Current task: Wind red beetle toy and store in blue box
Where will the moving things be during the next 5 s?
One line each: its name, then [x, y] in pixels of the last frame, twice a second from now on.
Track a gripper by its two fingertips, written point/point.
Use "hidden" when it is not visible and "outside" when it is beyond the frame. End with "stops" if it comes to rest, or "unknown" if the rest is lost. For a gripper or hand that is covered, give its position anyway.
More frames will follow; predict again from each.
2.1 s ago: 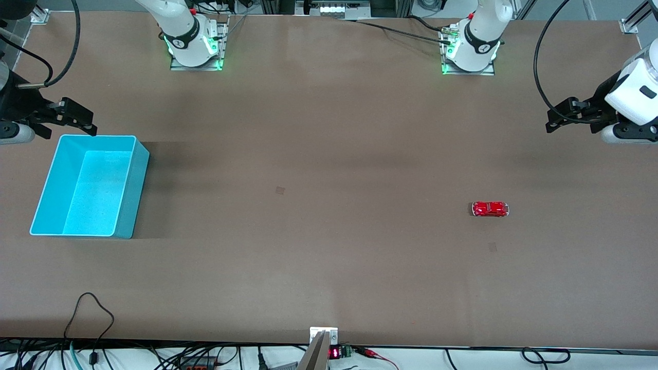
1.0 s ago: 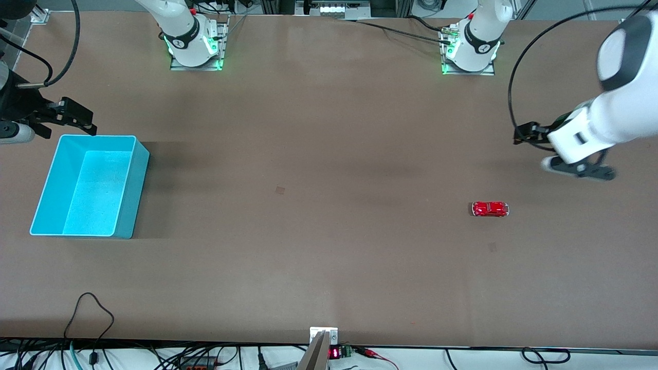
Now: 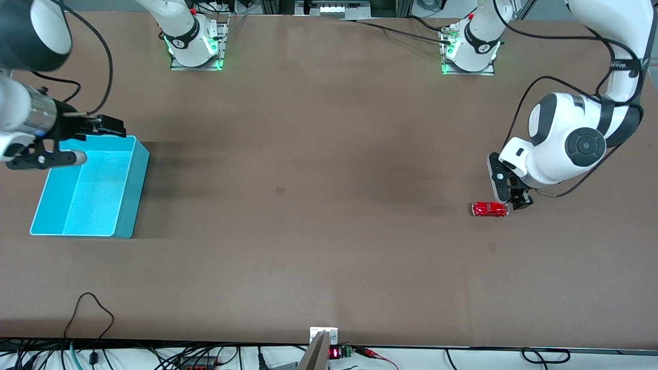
red beetle toy car: [489, 209] [489, 209] [489, 209] [489, 209] [489, 208] [489, 205] [489, 205] [491, 205] [506, 203] [532, 199] [478, 199]
robot's left gripper: [500, 172]/[507, 201] [497, 186]/[504, 213] [491, 187]/[497, 213] [490, 189]/[494, 215] [492, 193]/[496, 213] [492, 197]/[494, 210] [492, 197]/[494, 210] [493, 197]/[494, 210] [507, 197]/[510, 209] [538, 189]/[540, 205] [532, 176]/[525, 205]
robot's right gripper: [87, 137]/[123, 134] [97, 141]/[132, 137] [98, 137]/[133, 133] [98, 137]/[133, 133] [97, 137]/[132, 133] [102, 137]/[136, 133] [102, 137]/[135, 133] [102, 137]/[135, 133] [104, 153]/[137, 149] [108, 160]/[141, 157] [117, 158]/[149, 155]

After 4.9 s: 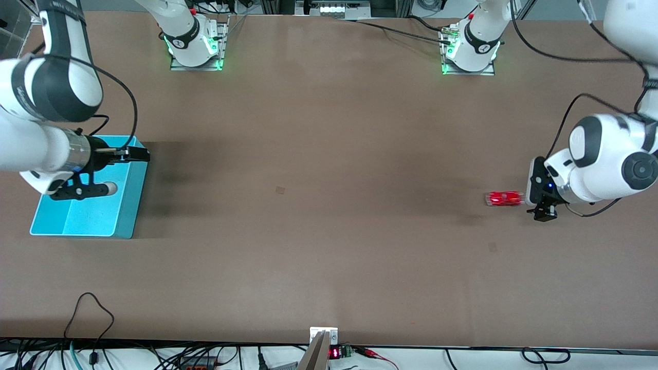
red beetle toy car: [504, 198] [393, 200] [256, 200] [160, 200] [160, 200] [160, 200] [160, 200] [160, 200] [161, 202] [162, 205] [129, 192]
robot's left gripper: [533, 181]/[529, 210] [501, 167]/[494, 197] [472, 173]/[478, 204] [468, 184]/[494, 208] [511, 191]/[549, 199] [541, 167]/[579, 167] [543, 150]/[582, 150] [543, 144]/[580, 143] [553, 135]/[592, 134] stops
robot's right gripper: [114, 160]/[146, 157] [116, 156]/[148, 153] [124, 159]/[155, 156] [139, 167]/[170, 162] [144, 191]/[169, 172] [155, 197]/[167, 171] [146, 201]/[156, 175] [152, 208]/[162, 183] [158, 209]/[164, 192] [158, 211]/[166, 200] [123, 195]/[137, 189]

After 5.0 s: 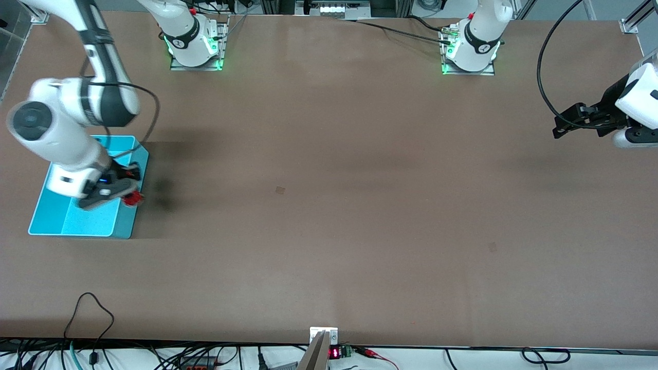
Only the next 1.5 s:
red beetle toy car: [128, 191] [86, 166] [102, 172] [105, 173]
robot's right gripper: [119, 193]/[134, 187] [78, 168]/[92, 167] [95, 174]/[108, 174] [75, 181]/[106, 179]

